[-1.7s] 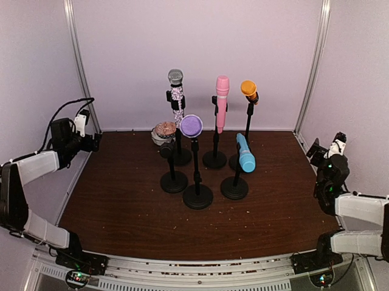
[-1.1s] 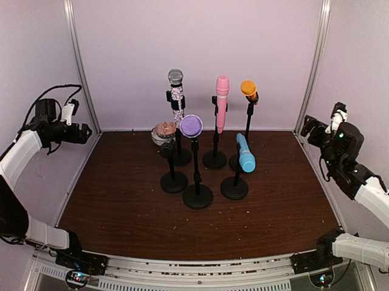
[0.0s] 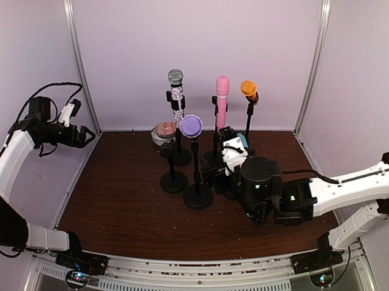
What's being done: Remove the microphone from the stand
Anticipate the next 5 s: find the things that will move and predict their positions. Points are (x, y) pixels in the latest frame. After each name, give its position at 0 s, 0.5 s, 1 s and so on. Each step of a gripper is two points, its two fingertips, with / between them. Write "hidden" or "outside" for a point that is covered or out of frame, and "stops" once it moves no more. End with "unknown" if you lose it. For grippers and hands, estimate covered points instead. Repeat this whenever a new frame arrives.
purple microphone: (191, 126) (191, 126) (188, 122) (189, 125) (185, 135) (170, 141) (148, 143) (133, 153) (119, 163) (107, 162) (104, 159)
tall black microphone stand: (197, 179) (197, 179) (197, 179) (198, 179) (195, 186) (180, 195) (158, 199) (151, 202) (143, 206) (140, 206) (139, 206)
robot's left gripper: (78, 133)/(95, 137) (79, 131)/(95, 135) (78, 129)/(94, 134) (79, 129)/(95, 134) (81, 129)/(96, 133) (81, 128)/(95, 134) (81, 129)/(96, 135) (83, 131)/(96, 137) (90, 146)/(101, 155) (104, 161)/(110, 178) (125, 165)/(126, 178)
robot's right gripper: (202, 159)/(233, 148) (191, 157)/(216, 149) (190, 146)/(208, 143) (198, 145)/(206, 144) (190, 158)/(198, 155) (175, 168)/(182, 163) (138, 168)/(145, 162) (127, 178)/(134, 171) (131, 174)/(158, 151) (112, 163)/(144, 135) (115, 172)/(143, 144)

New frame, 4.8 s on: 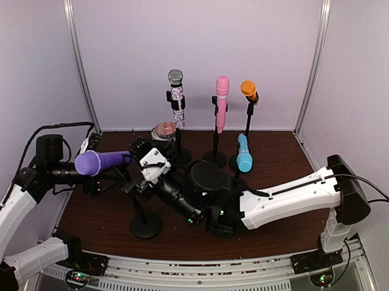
purple microphone: (100, 161) (106, 161) (106, 160) (105, 158) (111, 153) (122, 154) (135, 145) (191, 124) (282, 101) (290, 135) (273, 157)
tall black microphone stand: (139, 206) (139, 206) (139, 206) (139, 206) (139, 210) (134, 206) (130, 199) (128, 193) (126, 189) stops
robot's left gripper: (117, 165)/(121, 180) (128, 169)/(128, 182) (128, 169)/(129, 183) (132, 170)/(133, 184) (135, 175)/(135, 178) (135, 171)/(135, 175) (134, 162)/(135, 165) (125, 151)/(128, 153) (126, 150)/(127, 153) (126, 147)/(127, 150) (124, 147)/(125, 150)
robot's right gripper: (113, 167)/(142, 139) (116, 175)/(141, 148) (96, 170)/(115, 145) (98, 163)/(106, 151) (104, 157)/(115, 145) (113, 156)/(124, 145) (123, 151)/(135, 139) (167, 90)/(188, 81) (293, 83)/(304, 87) (291, 126)/(299, 131) (276, 147)/(282, 151)

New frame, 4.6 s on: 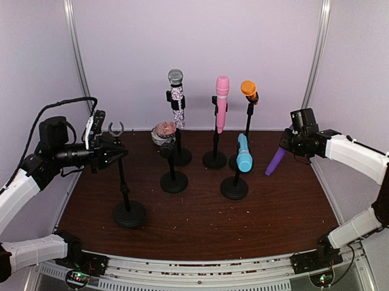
purple microphone: (281, 150) (269, 160) (268, 164) (267, 168) stops
tall black microphone stand: (125, 186) (125, 186) (129, 181) (132, 178) (128, 183) (123, 189) (122, 189) (122, 190) (124, 190) (129, 188) (133, 187)
robot's left gripper: (126, 147)/(127, 150) (124, 147)/(125, 151) (127, 147)/(129, 151) (130, 140)/(132, 143) (126, 149)/(128, 153) (117, 147)/(124, 160) (111, 146)/(122, 167) (103, 150)/(113, 173) (106, 155)/(115, 174) (118, 155)/(122, 165) (117, 151)/(121, 162)
robot's right gripper: (283, 140)/(290, 144) (273, 147)/(279, 151) (269, 157)/(282, 164) (267, 144)/(282, 152) (229, 124)/(245, 128) (149, 177)/(167, 175) (121, 207)/(135, 207) (117, 195)/(124, 197) (120, 194)/(122, 195) (124, 194)/(126, 195) (132, 191)/(134, 190)

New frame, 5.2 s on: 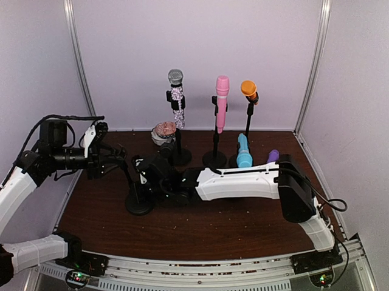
tall black microphone stand: (133, 187) (135, 185) (140, 187) (141, 188) (142, 189) (143, 188) (133, 173) (120, 158) (118, 155) stops
robot's left gripper: (118, 151)/(122, 162) (119, 153)/(123, 162) (119, 153)/(124, 166) (120, 158)/(124, 174) (131, 161)/(136, 175) (140, 170)/(141, 175) (133, 163)/(134, 168) (115, 135)/(117, 138) (105, 133)/(113, 144) (90, 129)/(103, 142) (115, 148)/(124, 160)
robot's right gripper: (132, 192)/(135, 192) (135, 192)/(140, 189) (136, 197)/(153, 184) (157, 181)/(174, 172) (172, 151)/(190, 146) (182, 152)/(194, 148) (187, 150)/(198, 146) (190, 148)/(201, 144) (166, 145)/(197, 135) (152, 152)/(176, 141) (171, 153)/(184, 147)

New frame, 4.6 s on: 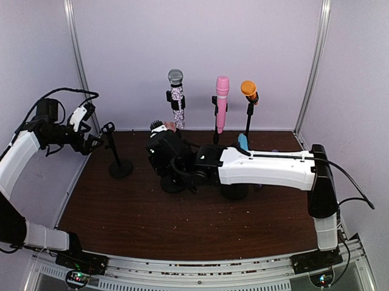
black microphone: hidden hidden hidden hidden hidden (177, 144) (179, 141) (191, 127) (225, 127) hidden hidden
short black microphone stand: (173, 173) (174, 173) (175, 173) (175, 174) (178, 174) (180, 176) (172, 175) (149, 167) (136, 176) (124, 179) (117, 183)
robot's left gripper: (90, 129)/(103, 143) (129, 153)/(137, 165) (159, 156)/(165, 164) (169, 156)/(173, 162) (177, 158)/(179, 161) (180, 156)/(181, 158) (175, 158)/(177, 161) (150, 150)/(153, 151) (136, 157)/(138, 160) (120, 164)/(120, 168) (114, 168)/(115, 174)
robot's right gripper: (158, 155)/(179, 145) (170, 153)/(185, 146) (168, 142)/(182, 137) (168, 148)/(185, 143) (173, 155)/(186, 152) (176, 150)/(189, 147) (176, 153)/(189, 150) (179, 147)/(194, 143) (229, 139)/(244, 138) (279, 156)/(292, 158) (284, 163)/(296, 164)

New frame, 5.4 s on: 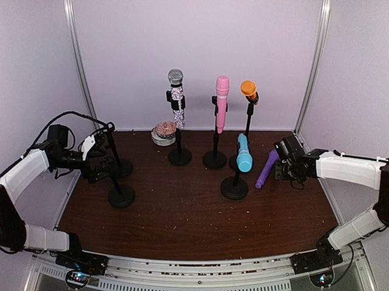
black microphone: hidden hidden (275, 173) (283, 176) (288, 176) (293, 178) (296, 179) (295, 178) (293, 178) stops
short black microphone stand: (119, 186) (119, 186) (120, 183) (112, 178) stops
light blue microphone: (244, 155) (244, 155) (244, 155) (244, 155) (235, 151) (232, 147) hidden hidden (255, 149) stops
short black microphone stand: (236, 178) (236, 178) (236, 178) (236, 178) (236, 178) (236, 178) (239, 177) (242, 176) stops
robot's left gripper: (107, 154)/(113, 172) (112, 160)/(117, 174) (120, 157)/(121, 164) (109, 153)/(112, 164) (97, 140)/(103, 162) (102, 145)/(107, 166) (102, 145)/(107, 166) (108, 148)/(111, 167) (124, 145)/(128, 161) (141, 141)/(144, 157) (144, 141)/(148, 156)
robot's right gripper: (278, 171)/(289, 171) (274, 168)/(285, 169) (269, 174)/(286, 176) (264, 158)/(285, 162) (239, 154)/(264, 151) (217, 138)/(245, 136) (223, 152)/(248, 149) (243, 153)/(268, 151) (252, 158)/(269, 157) (257, 157)/(273, 156) (250, 159)/(266, 159)

